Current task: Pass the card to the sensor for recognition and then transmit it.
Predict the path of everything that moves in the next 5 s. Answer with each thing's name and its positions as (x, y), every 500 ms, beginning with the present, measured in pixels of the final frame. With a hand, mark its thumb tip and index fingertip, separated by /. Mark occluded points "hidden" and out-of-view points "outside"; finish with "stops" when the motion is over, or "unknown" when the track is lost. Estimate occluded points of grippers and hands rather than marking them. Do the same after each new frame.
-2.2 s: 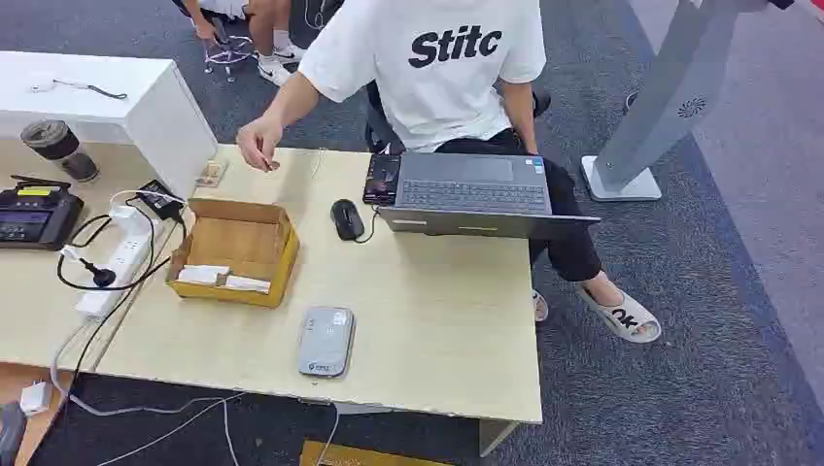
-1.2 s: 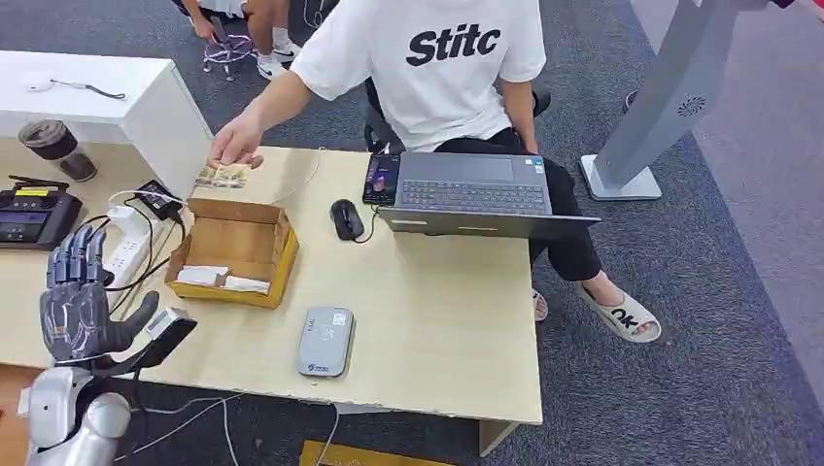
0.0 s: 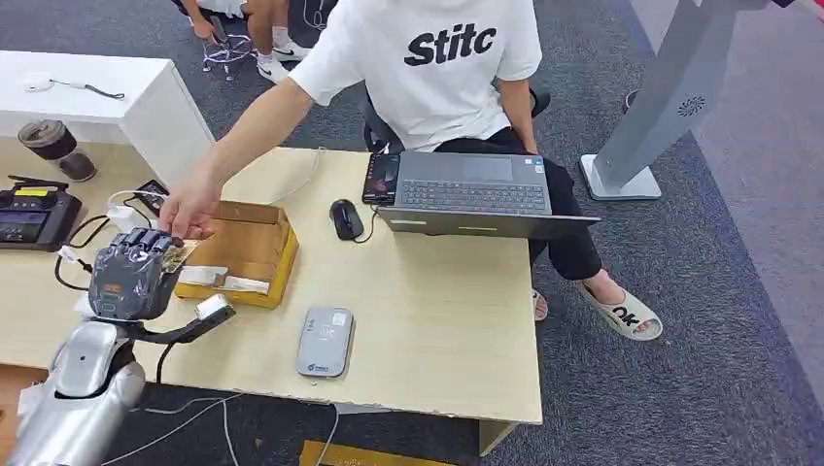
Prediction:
yellow patterned card: (174, 255) (186, 258) (249, 252) (316, 263) (347, 283) (350, 295) (348, 304) (348, 308) (344, 314) (333, 316) (318, 308)
robot hand: (175, 261)/(173, 242) (180, 265)/(178, 247) (247, 259)/(247, 240) (313, 269)/(318, 251) (344, 287)/(349, 270) (348, 299)/(353, 283) (346, 308)/(353, 293) (347, 312)/(354, 297) (345, 319)/(351, 304) (335, 320)/(341, 305) (320, 312)/(326, 296)
human hand on the left: (179, 237)/(165, 234) (254, 173)/(243, 178) (286, 164)/(278, 170) (262, 178)/(245, 191) (252, 189)/(240, 199) (254, 192)/(245, 200) (258, 192)/(251, 199) (270, 178)/(261, 187) (297, 182)/(293, 194) (321, 201)/(320, 213) (313, 202)/(309, 218)

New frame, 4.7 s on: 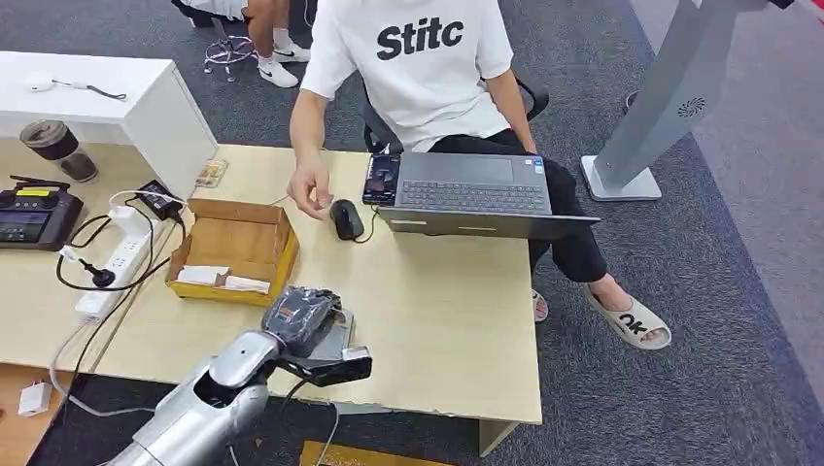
yellow patterned card: (328, 315) (312, 303) (261, 234) (245, 228) (215, 203) (260, 170) (274, 181) (288, 192) (301, 203) stops
robot hand: (330, 318)/(336, 303) (314, 308)/(319, 292) (261, 239)/(265, 227) (242, 233)/(243, 218) (212, 212)/(214, 191) (216, 238)/(194, 160) (209, 274)/(194, 195) (203, 310)/(194, 231) (196, 346)/(194, 266) (191, 342)/(189, 265) (187, 337)/(184, 263)
human hand on the left: (323, 205)/(322, 218) (306, 201)/(301, 219) (292, 198)/(277, 220) (243, 212)/(223, 214) (216, 188)/(193, 188) (241, 171)/(252, 179) (254, 180)/(265, 188) (267, 188)/(278, 197) (279, 197)/(291, 206) (265, 185)/(265, 196) (251, 174)/(238, 185)
human hand on the right: (525, 153)/(532, 160) (525, 153)/(532, 160) (525, 153)/(532, 160) (525, 153)/(532, 160) (525, 153)/(532, 160) (528, 153)/(534, 160) (494, 103)/(493, 107) (460, 52)/(452, 54) (426, 1)/(411, 1) (444, 17)/(426, 28) (461, 33)/(442, 54)

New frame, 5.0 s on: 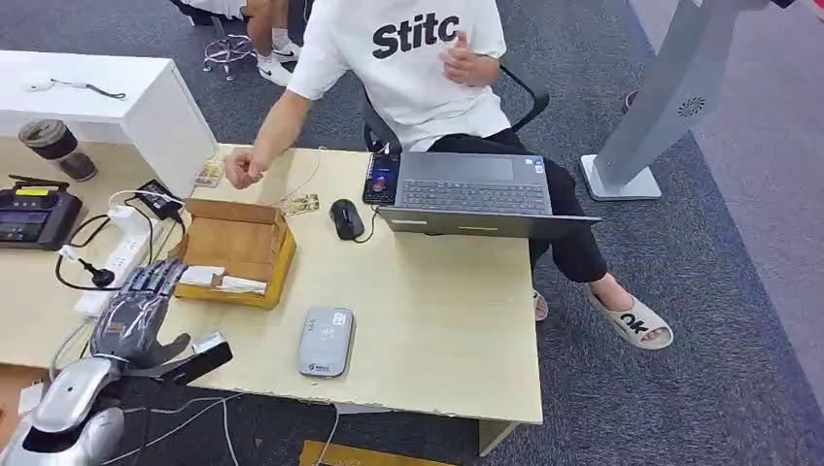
brown patterned card: (218, 279) (217, 280) (216, 281) (216, 281) (215, 279) (228, 279) (211, 263) (190, 239) (137, 181) (84, 128) (169, 149)
robot hand: (187, 337)/(184, 263) (188, 321)/(183, 247) (194, 306)/(187, 233) (218, 300)/(214, 229) (228, 288)/(232, 239) (224, 282)/(229, 265) (205, 266)/(210, 248) (180, 245)/(185, 225) (125, 195)/(128, 170) (61, 152)/(56, 117) (107, 216)/(64, 169)
human hand on the left: (251, 174)/(238, 185) (257, 190)/(240, 200) (263, 203)/(241, 213) (263, 203)/(241, 214) (263, 203)/(241, 214) (263, 203)/(241, 214) (262, 204)/(240, 214) (250, 198)/(227, 210) (178, 162)/(154, 183) (98, 117)/(87, 142) (173, 138)/(171, 163)
human hand on the right: (461, 33)/(442, 54) (486, 91)/(482, 105) (506, 138)/(514, 145) stops

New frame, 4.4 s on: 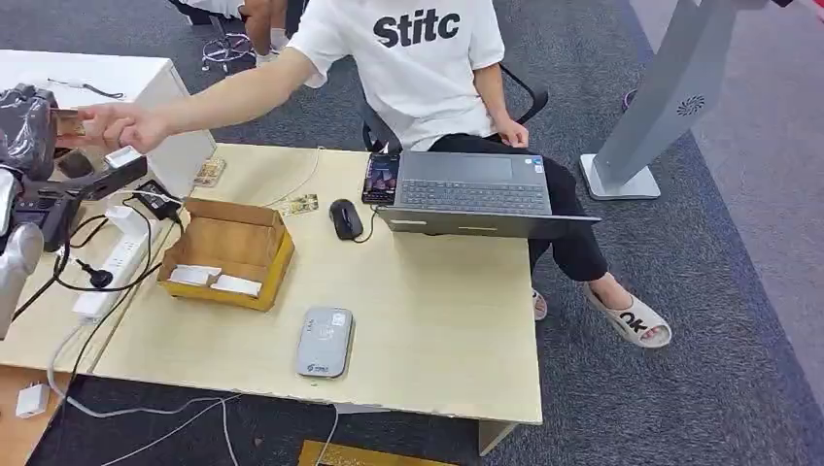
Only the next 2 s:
brown patterned card: (67, 124) (152, 145) (237, 166) (306, 186) (312, 202)
robot hand: (51, 139)/(54, 107) (98, 203)/(62, 158) (144, 267)/(71, 210) (175, 326)/(71, 261) (142, 364)/(39, 310)
human hand on the left: (82, 113)/(71, 138) (158, 134)/(154, 158) (234, 155)/(237, 179) (297, 174)/(304, 199) (309, 191)/(306, 214)

